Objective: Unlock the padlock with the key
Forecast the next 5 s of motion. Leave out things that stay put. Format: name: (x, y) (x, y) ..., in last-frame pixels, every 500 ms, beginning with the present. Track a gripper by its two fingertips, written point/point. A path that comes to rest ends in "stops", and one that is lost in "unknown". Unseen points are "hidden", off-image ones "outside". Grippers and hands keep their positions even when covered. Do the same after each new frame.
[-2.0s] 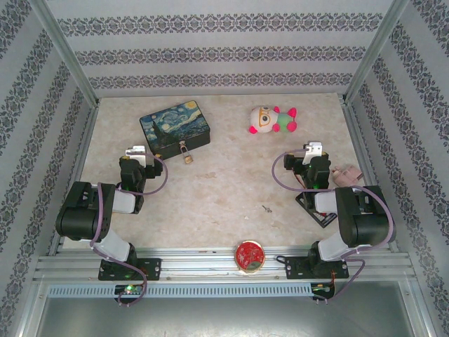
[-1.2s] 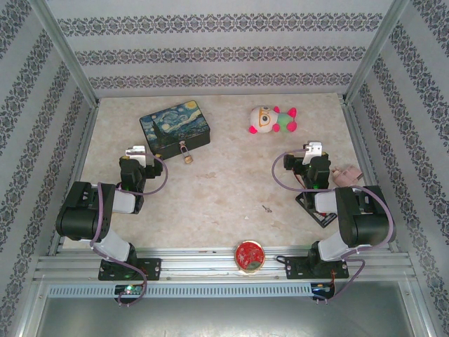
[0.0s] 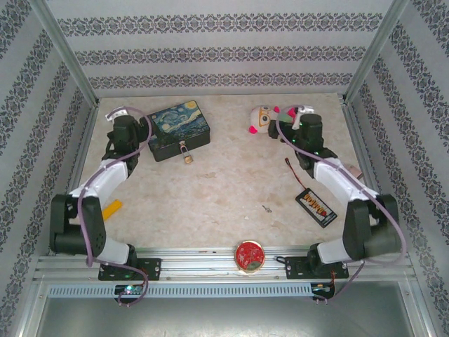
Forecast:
Starry Night tin box: (175, 131) (175, 131) (175, 131) (181, 137) (198, 156) (203, 167) (201, 164) stops
brass padlock: (187, 156) (187, 156) (187, 156) (192, 163) (209, 185) (216, 195) (214, 192) stops
robot's left gripper: (121, 130)/(144, 120) (138, 136)/(157, 127) (144, 137)/(158, 130) (150, 141)/(158, 137) (167, 163)/(176, 158) (169, 174)/(177, 168) (167, 171)/(176, 164) (164, 167)/(181, 156) (157, 158)/(179, 146) (177, 154)/(199, 146) (180, 152)/(202, 145)
robot's right gripper: (274, 123)/(297, 126) (223, 118)/(239, 120) (201, 122)/(212, 124) (203, 132)/(211, 134) (224, 155)/(232, 157) (227, 163)/(235, 165) (224, 157)/(233, 158) (232, 153)/(248, 156) (265, 181)/(279, 183) (273, 213)/(281, 218) (268, 209)/(274, 213)

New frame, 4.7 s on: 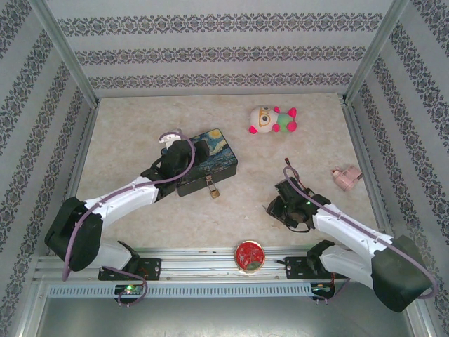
small silver key: (267, 209) (266, 209) (265, 208) (262, 206) (255, 178) (250, 154) (249, 154) (248, 154) (246, 154) (245, 153) (243, 152)
robot's left gripper: (179, 152)/(202, 145) (180, 152)/(202, 145) (179, 152)/(202, 145) (183, 148)/(207, 144) (191, 148)/(213, 152) (221, 156)/(238, 173) (238, 154)/(249, 168) (242, 152)/(250, 161) (246, 157)/(246, 157) (239, 153)/(239, 153) (235, 153)/(235, 153)
robot's right gripper: (271, 211)/(279, 216) (268, 210)/(273, 214) (268, 211)/(269, 212) (265, 203)/(266, 204) (259, 175)/(259, 175) (250, 153)/(251, 154) (248, 152)/(248, 152) (247, 153)/(247, 154) (246, 153)/(247, 153) (247, 154)/(251, 156) (240, 151)/(245, 155)

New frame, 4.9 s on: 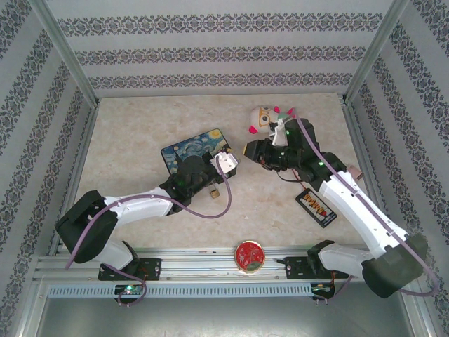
small silver key: (244, 152) (239, 152) (237, 154) (241, 155) (239, 150) (233, 150) (232, 149) (230, 150) (228, 151) (227, 155) (228, 159)
robot's left gripper: (234, 153)/(234, 153) (234, 153)/(234, 153) (234, 152)/(234, 152) (224, 146)/(233, 157) (213, 138)/(226, 148) (222, 144)/(230, 149) (226, 146)/(229, 148) (227, 146)/(228, 147) (228, 150)/(228, 150) (224, 152)/(224, 152) (226, 157)/(226, 157)
robot's right gripper: (243, 152)/(248, 155) (235, 153)/(239, 156) (235, 154)/(235, 154) (240, 155)/(241, 155) (244, 153)/(244, 153) (236, 153)/(236, 153) (236, 151)/(236, 151) (234, 151)/(234, 151) (235, 152)/(236, 151) (244, 157)/(247, 155) (236, 164)/(237, 161)

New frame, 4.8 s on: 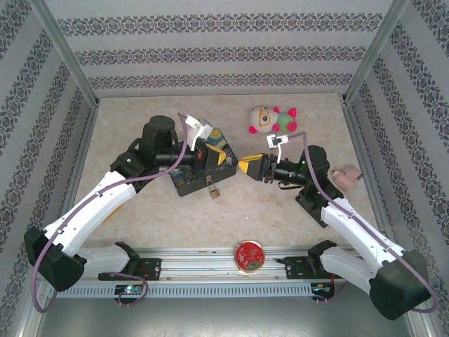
small silver key: (228, 159) (229, 160) (229, 161) (229, 161) (229, 160) (233, 159) (244, 165) (251, 178) (258, 188) stops
robot's left gripper: (225, 156)/(225, 156) (226, 159)/(226, 159) (227, 159)/(227, 159) (227, 158)/(227, 158) (227, 158)/(227, 158) (219, 150)/(229, 159) (200, 148)/(222, 152) (196, 182)/(220, 179) (199, 190)/(218, 186) (204, 188)/(221, 185) (203, 193)/(217, 190)
robot's right gripper: (239, 164)/(241, 161) (232, 162)/(233, 160) (229, 164)/(229, 162) (229, 163)/(229, 162) (231, 161)/(231, 160) (234, 159)/(234, 159) (254, 167)/(254, 167) (261, 188)/(262, 188) stops

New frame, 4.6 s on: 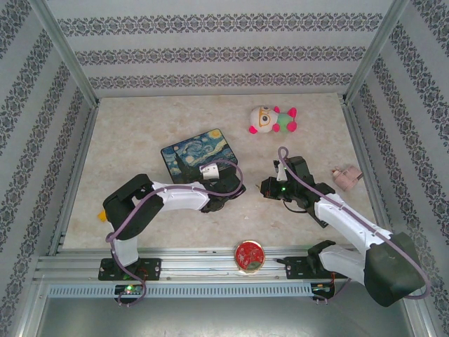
Starry Night tin box: (200, 162) (200, 161) (201, 160) (201, 159) (206, 155) (209, 153) stops
small silver key: (259, 187) (258, 188) (257, 190) (256, 191) (253, 190) (250, 189) (248, 187) (247, 185) stops
robot's left gripper: (204, 189)/(220, 185) (203, 193)/(215, 190) (206, 191)/(213, 190) (214, 187)/(221, 186) (227, 180)/(233, 178) (235, 179)/(240, 176) (237, 176)/(241, 174) (237, 176)/(241, 173) stops
robot's right gripper: (261, 188)/(261, 188) (260, 186)/(260, 187) (260, 186)/(261, 186) (259, 192)/(259, 192) (257, 190)/(257, 190) (251, 191)/(251, 191) (250, 188)/(251, 188) (248, 186)/(248, 186) stops

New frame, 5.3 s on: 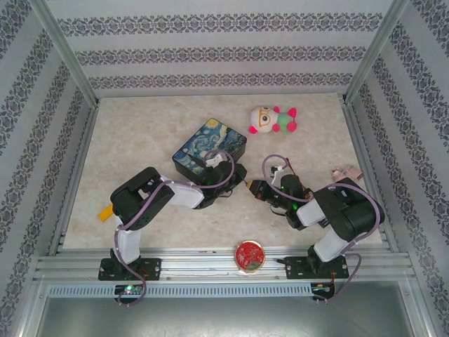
Starry Night tin box: (209, 151) (207, 150) (201, 147) (198, 144) stops
small silver key: (246, 182) (254, 179) (254, 179) (255, 178) (259, 174) (262, 170) stops
robot's left gripper: (241, 171)/(243, 169) (233, 174)/(242, 168) (213, 168)/(228, 160) (207, 166)/(222, 159) (207, 171)/(229, 161) (208, 173)/(226, 164) (205, 175)/(219, 169) (208, 177)/(222, 172) (208, 174)/(220, 170) (208, 172)/(219, 168) (208, 170)/(217, 167)
robot's right gripper: (248, 183)/(249, 184) (258, 181)/(258, 181) (257, 181)/(257, 181) (257, 179)/(257, 179) (260, 177)/(260, 177) (264, 171)/(264, 171) stops

